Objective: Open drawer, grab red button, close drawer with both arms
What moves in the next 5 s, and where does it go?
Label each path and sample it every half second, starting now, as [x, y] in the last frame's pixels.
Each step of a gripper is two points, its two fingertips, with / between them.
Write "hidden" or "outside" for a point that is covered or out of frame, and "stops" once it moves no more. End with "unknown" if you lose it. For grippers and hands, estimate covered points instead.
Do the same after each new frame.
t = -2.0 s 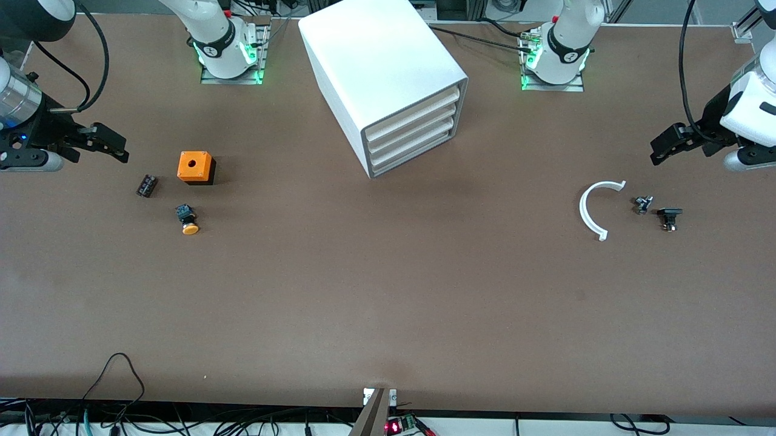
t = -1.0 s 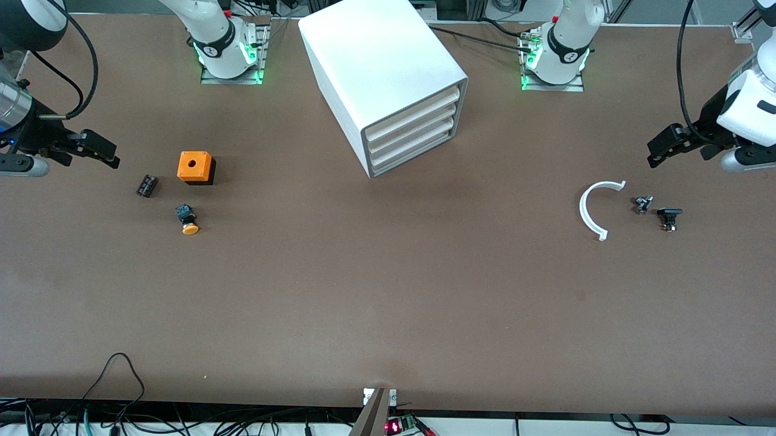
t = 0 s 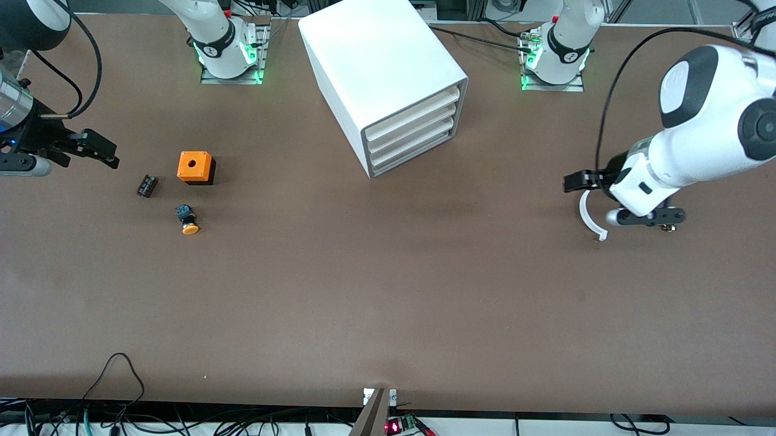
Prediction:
white drawer: [392, 92] [392, 92] [392, 92] [392, 92] [396, 99] [435, 156] stops
robot's left gripper: [567, 188]/[606, 187] [499, 172]/[522, 174] [438, 143]/[455, 149] [418, 119]/[434, 127] [417, 118]/[424, 122] [465, 178]/[468, 179] [484, 201]/[497, 205] [537, 214]/[561, 224] [633, 181]/[672, 191] [657, 159]/[705, 156] [659, 159]/[707, 155]
robot's right gripper: [69, 163]/[114, 165] [70, 163]/[115, 165] [75, 164]/[120, 165] [74, 164]/[119, 165] [74, 164]/[119, 165] [83, 165]/[128, 165] [154, 177]/[198, 169] [266, 181]/[302, 155] [360, 192]/[367, 153] [410, 200]/[403, 165] [425, 200]/[414, 168]

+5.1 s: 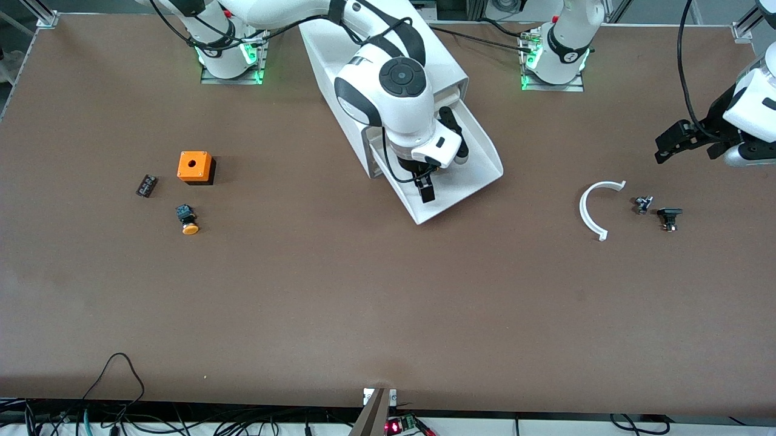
red push button with black body: [434, 162] [434, 162] [434, 162] [434, 162] [434, 162] [434, 161] [438, 161] [437, 167] [361, 219] [274, 238] [243, 235]
robot's left gripper: [659, 160]/[707, 155] [665, 160]/[713, 155] [666, 161]/[714, 155] [666, 161]/[714, 155] [666, 161]/[715, 155] [666, 161]/[714, 155] [662, 172]/[709, 168] [601, 207]/[643, 200] [542, 232]/[576, 219] [492, 237]/[519, 221] [456, 227]/[481, 208]
robot's right gripper: [425, 199]/[414, 167] [425, 188]/[413, 157] [426, 186]/[414, 156] [431, 180]/[419, 150] [431, 179]/[420, 149] [431, 172]/[424, 154] [435, 168]/[430, 155] [432, 180]/[433, 165] [350, 230]/[365, 220] [252, 239]/[269, 237] [234, 231]/[249, 232]

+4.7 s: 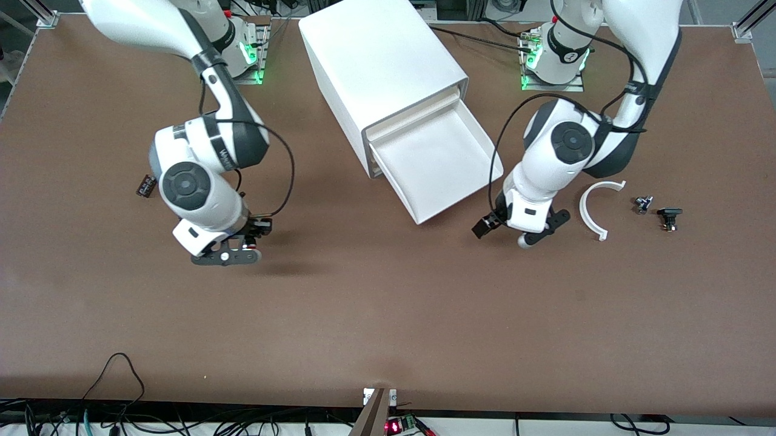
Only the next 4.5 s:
white drawer: [435, 159] [426, 146] [411, 124] [393, 94] stops
robot's left gripper: [477, 234]/[503, 217] [450, 219]/[475, 202] [420, 177]/[449, 165] [403, 150]/[433, 142] [404, 152]/[434, 143] [486, 225]/[513, 209] [542, 201]/[576, 186] [635, 166]/[678, 154] [665, 151]/[712, 143] [669, 154]/[716, 146]
robot's right gripper: [239, 234]/[255, 234] [239, 229]/[253, 230] [231, 224]/[245, 224] [208, 223]/[241, 224] [171, 217]/[211, 221] [121, 201]/[167, 207] [42, 181]/[88, 194] [40, 150]/[88, 160] [49, 144]/[96, 150] [49, 147]/[96, 152]

